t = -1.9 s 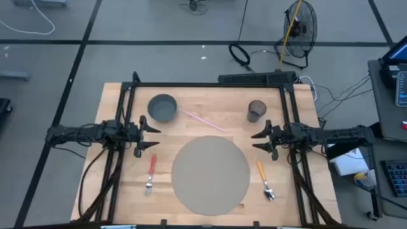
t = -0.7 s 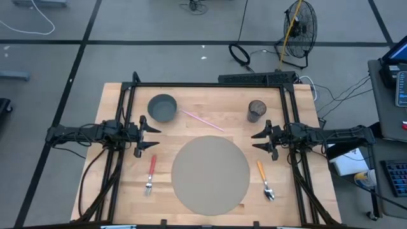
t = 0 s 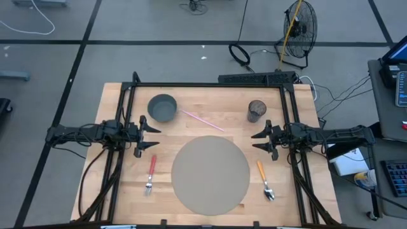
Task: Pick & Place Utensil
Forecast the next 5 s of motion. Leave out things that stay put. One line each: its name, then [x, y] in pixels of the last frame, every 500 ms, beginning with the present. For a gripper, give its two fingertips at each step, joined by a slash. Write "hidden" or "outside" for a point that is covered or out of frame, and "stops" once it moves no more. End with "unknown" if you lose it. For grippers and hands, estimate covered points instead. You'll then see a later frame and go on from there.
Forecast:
robot's left gripper: [161, 133]/[160, 143] [161, 133]/[160, 143] [161, 132]/[159, 143] [157, 119]/[157, 128] [158, 118]/[157, 128] [156, 98]/[162, 107] [164, 108]/[168, 117] [162, 110]/[166, 118] [163, 112]/[166, 120] [163, 114]/[166, 122] [161, 116]/[163, 125]
robot's right gripper: [252, 147]/[251, 140] [252, 147]/[251, 140] [252, 146]/[251, 139] [262, 145]/[258, 138] [272, 141]/[269, 132] [266, 140]/[263, 131] [250, 140]/[246, 131] [249, 143]/[246, 134] stops

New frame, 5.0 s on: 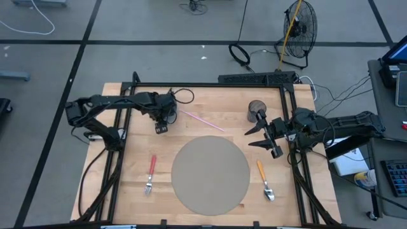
dark gray bowl: [162, 108] [161, 108] [161, 106] [165, 109] [178, 120] [192, 141] [200, 158] [202, 165] [201, 169] [201, 173] [201, 173]
robot's left gripper: [161, 116]/[163, 125] [161, 119]/[162, 121] [161, 119]/[161, 120] [162, 124]/[162, 124] [175, 134]/[175, 134] [184, 158]/[184, 158] [191, 178]/[191, 178] [193, 182]/[193, 182] [192, 185]/[191, 185] [191, 188]/[191, 189] [192, 185]/[190, 189]

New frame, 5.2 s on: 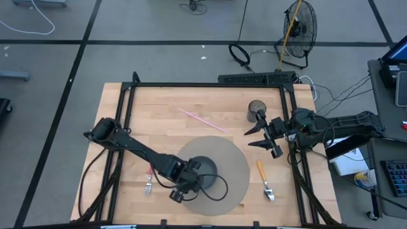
robot's left gripper: [194, 181]/[191, 187] [187, 160]/[185, 168] [172, 143]/[172, 152] [165, 141]/[167, 147] [153, 142]/[157, 146] [158, 145]/[161, 150] [158, 145]/[161, 150] [154, 155]/[158, 160] [149, 159]/[154, 163] [150, 163]/[154, 167] [149, 166]/[153, 170]
robot's right gripper: [248, 144]/[245, 135] [248, 145]/[244, 136] [250, 145]/[247, 136] [247, 150]/[246, 141] [249, 152]/[250, 144] [250, 154]/[250, 146] [251, 163]/[253, 157] stops

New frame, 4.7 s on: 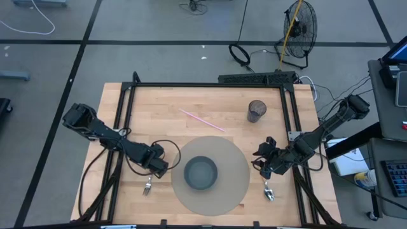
red-handled fork: [151, 176] [152, 176] [153, 177] [153, 177] [153, 177] [153, 177] [152, 176] [150, 174] [150, 170] [152, 163] [158, 156]
robot's left gripper: [150, 164]/[155, 168] [147, 172]/[151, 176] [150, 175]/[154, 180] [151, 173]/[156, 177] [150, 172]/[154, 175] [149, 167]/[154, 170] [151, 168]/[154, 170] [152, 168]/[154, 170] [153, 167]/[155, 168] [153, 156]/[154, 158] [162, 149]/[164, 151]

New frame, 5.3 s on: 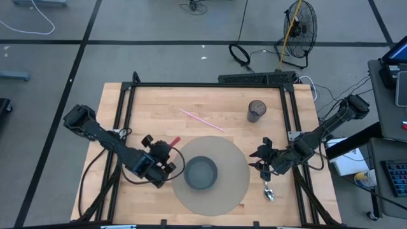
red-handled fork: [164, 152] [179, 158] [191, 161] [198, 162] [199, 163] [199, 163] [198, 162] [197, 162] [205, 170] stops
robot's left gripper: [169, 145]/[170, 147] [188, 149]/[189, 151] [199, 152]/[200, 154] [204, 153]/[205, 154] [203, 154]/[204, 155] [201, 154]/[202, 155] [200, 153]/[202, 154] [199, 152]/[201, 153] [197, 152]/[200, 154] [197, 154]/[199, 157] [187, 163]/[188, 167]
robot's right gripper: [249, 164]/[249, 157] [248, 163]/[249, 156] [245, 159]/[246, 151] [243, 156]/[244, 148] [243, 156]/[244, 148] [243, 156]/[244, 148] [243, 156]/[244, 148] [243, 156]/[245, 148] [243, 156]/[245, 148] [246, 167]/[245, 159] [243, 178]/[242, 172]

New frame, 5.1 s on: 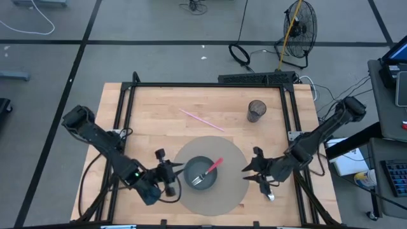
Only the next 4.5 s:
robot's left gripper: [184, 164]/[185, 169] [176, 156]/[177, 159] [173, 156]/[175, 160] stops
robot's right gripper: [243, 178]/[242, 172] [256, 171]/[259, 166] [261, 170]/[265, 166] [261, 171]/[265, 167] [261, 172]/[265, 168] [262, 176]/[267, 173] [264, 180]/[268, 176] [264, 180]/[268, 177] [266, 178]/[267, 177] [266, 175]/[267, 174]

